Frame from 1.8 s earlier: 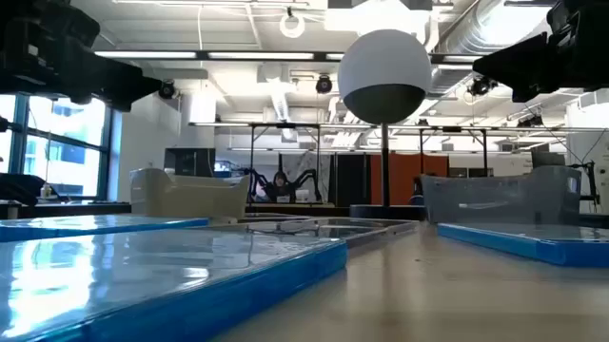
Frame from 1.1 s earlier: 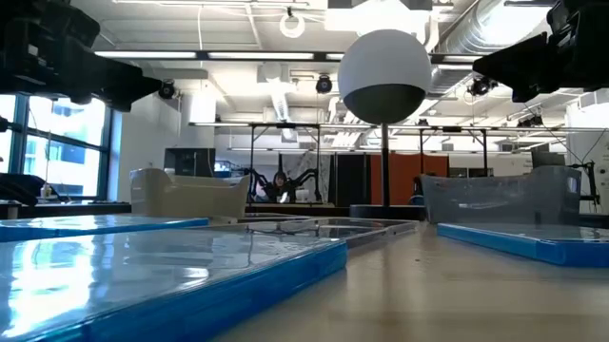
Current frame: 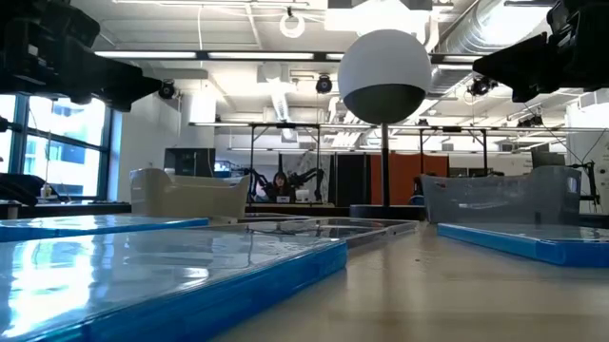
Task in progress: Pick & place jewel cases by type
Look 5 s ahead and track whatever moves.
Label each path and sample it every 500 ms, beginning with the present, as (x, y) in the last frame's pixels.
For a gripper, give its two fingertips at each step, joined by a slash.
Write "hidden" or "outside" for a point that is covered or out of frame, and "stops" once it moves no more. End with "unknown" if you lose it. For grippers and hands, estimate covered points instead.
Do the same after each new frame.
robot's left gripper: (160, 92)/(141, 81) (160, 92)/(141, 81) (160, 87)/(141, 76) (157, 89)/(138, 67) (165, 103)/(158, 84) (166, 104)/(160, 85) (167, 104)/(163, 84) (182, 103)/(179, 86) (188, 160)/(191, 158) (205, 148)/(210, 146) (208, 145)/(212, 142)
robot's right gripper: (473, 63)/(473, 63) (473, 63)/(473, 63) (473, 63)/(473, 63) (473, 63)/(473, 63) (473, 63)/(473, 63) (473, 63)/(473, 63) (473, 63)/(473, 63) (474, 60)/(474, 60) (475, 55)/(475, 56) outside (377, 30)/(377, 30)

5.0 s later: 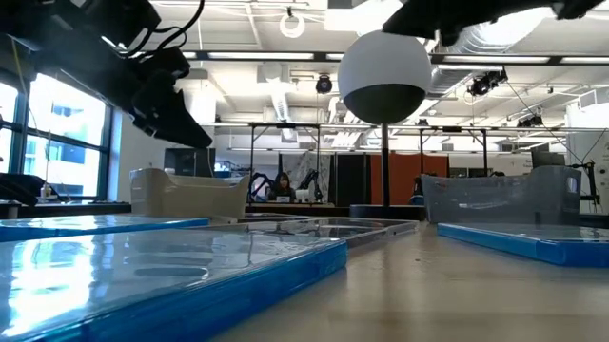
robot's left gripper: (208, 145)/(212, 142) (208, 147)/(212, 144) (204, 159)/(209, 159) (196, 181)/(191, 189) (218, 186)/(207, 204) (229, 200)/(219, 218) (229, 205)/(218, 222) (222, 210)/(214, 224) (213, 202)/(209, 207) (205, 196)/(219, 191) (206, 221)/(229, 215)
robot's right gripper: (377, 30)/(377, 30) (326, 102)/(327, 102) (305, 157)/(311, 152) (302, 195)/(304, 189) (303, 205)/(305, 200) (305, 215)/(305, 212) (310, 220)/(307, 219) (309, 230)/(306, 225) (313, 213)/(311, 207) stops

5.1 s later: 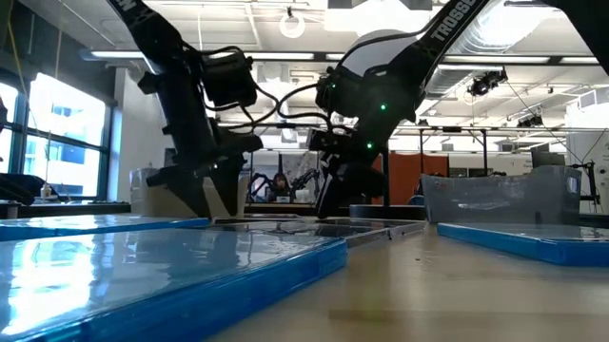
clear jewel case with dark insert: (265, 219) (271, 219) (276, 219) (278, 216) (279, 214) (281, 211) (283, 207) (284, 206) (285, 204) (288, 204) (291, 203)
clear jewel case with black tray: (365, 227) (366, 227) (366, 227) (368, 227) (369, 227) (371, 227) (373, 227) (374, 227) (378, 228) stops
robot's left gripper: (208, 223)/(232, 217) (216, 223)/(241, 215) (238, 217)/(260, 205) (231, 226)/(255, 214) (240, 222)/(264, 210) (245, 204)/(266, 193) (249, 198)/(269, 188) (253, 196)/(273, 186) (258, 193)/(279, 183) (271, 187)/(291, 175) (271, 188)/(290, 175)
robot's right gripper: (319, 219)/(316, 211) (324, 222)/(319, 216) (326, 233)/(321, 227) (328, 235)/(323, 229) (327, 235)/(322, 230) (327, 237)/(321, 229) (325, 227)/(322, 219) (325, 225)/(321, 214) (325, 223)/(320, 210) (322, 222)/(317, 209) (331, 223)/(333, 213)

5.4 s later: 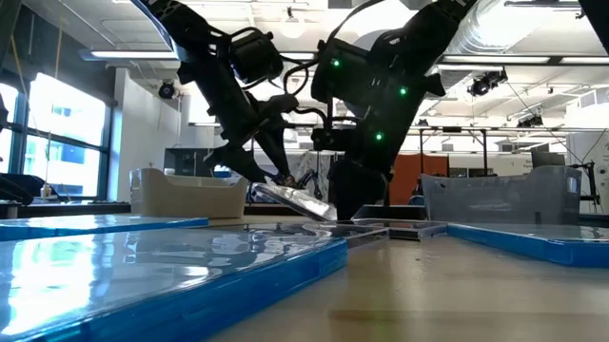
clear jewel case with dark insert: (293, 202) (302, 194) (306, 191) (305, 192) (300, 190) (291, 206) (288, 219) (288, 219) (295, 219) (294, 212) (272, 197)
robot's left gripper: (270, 188)/(290, 174) (291, 164)/(309, 148) (281, 170)/(300, 154) (281, 170)/(300, 155) (278, 161)/(296, 147) (269, 159)/(287, 146) (226, 189)/(245, 182) (219, 221)/(243, 212) (245, 234)/(268, 222) (258, 219)/(279, 204) (243, 191)/(263, 179)
robot's right gripper: (340, 224)/(346, 215) (343, 227)/(350, 219) (342, 225)/(350, 217) (341, 223)/(349, 215) (327, 216)/(334, 208) (304, 201)/(311, 193) (335, 202)/(338, 194) (348, 215)/(344, 210) (336, 227)/(330, 223) (331, 228)/(325, 221) (308, 209)/(306, 200)

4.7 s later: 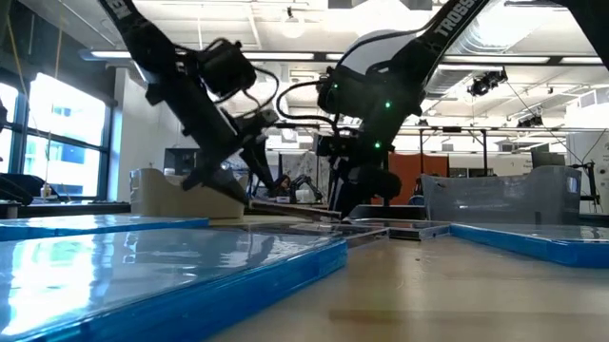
clear jewel case with dark insert: (293, 210) (258, 189) (238, 166) (228, 153) hidden hidden hidden hidden hidden hidden hidden
robot's left gripper: (256, 202)/(276, 187) (232, 181)/(252, 171) (207, 151)/(227, 144) (206, 143)/(225, 135) (196, 143)/(215, 138) (203, 121)/(218, 111) (216, 122)/(226, 106) (206, 166)/(220, 150) (216, 227)/(236, 213) (224, 237)/(247, 221) (227, 235)/(252, 213)
robot's right gripper: (327, 222)/(322, 214) (293, 194)/(293, 185) (256, 134)/(260, 128) (225, 146)/(232, 142) (220, 133)/(227, 128) (243, 96)/(246, 89) (289, 62)/(282, 56) (382, 158)/(358, 150) (427, 199)/(377, 179) (393, 252)/(353, 215) (357, 245)/(325, 213)

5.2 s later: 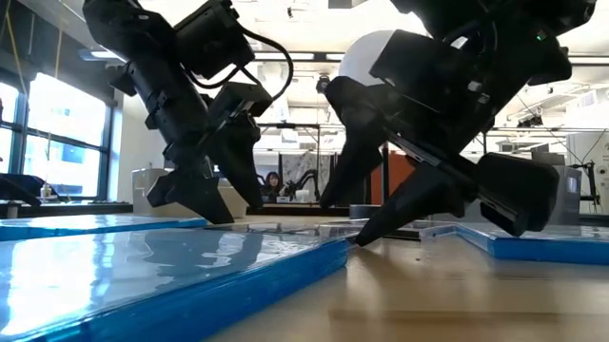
transparent jewel case: (286, 232) (274, 221) (261, 210) (262, 203) (248, 203) (211, 207) (206, 219) stops
robot's left gripper: (228, 233)/(253, 210) (255, 210)/(276, 187) (235, 194)/(255, 185) (242, 178)/(260, 172) (217, 185)/(239, 178) (164, 187)/(185, 187) (136, 185)/(143, 189) (157, 171)/(143, 175) (195, 200)/(164, 227) (192, 195)/(164, 224) (194, 201)/(170, 235)
robot's right gripper: (354, 242)/(322, 209) (332, 221)/(305, 184) (317, 215)/(299, 185) (324, 221)/(306, 194) (307, 214)/(286, 185) (294, 203)/(275, 177) (312, 219)/(295, 194) (292, 177)/(288, 165) (289, 168)/(292, 169) (271, 204)/(276, 205) (252, 230)/(254, 229)

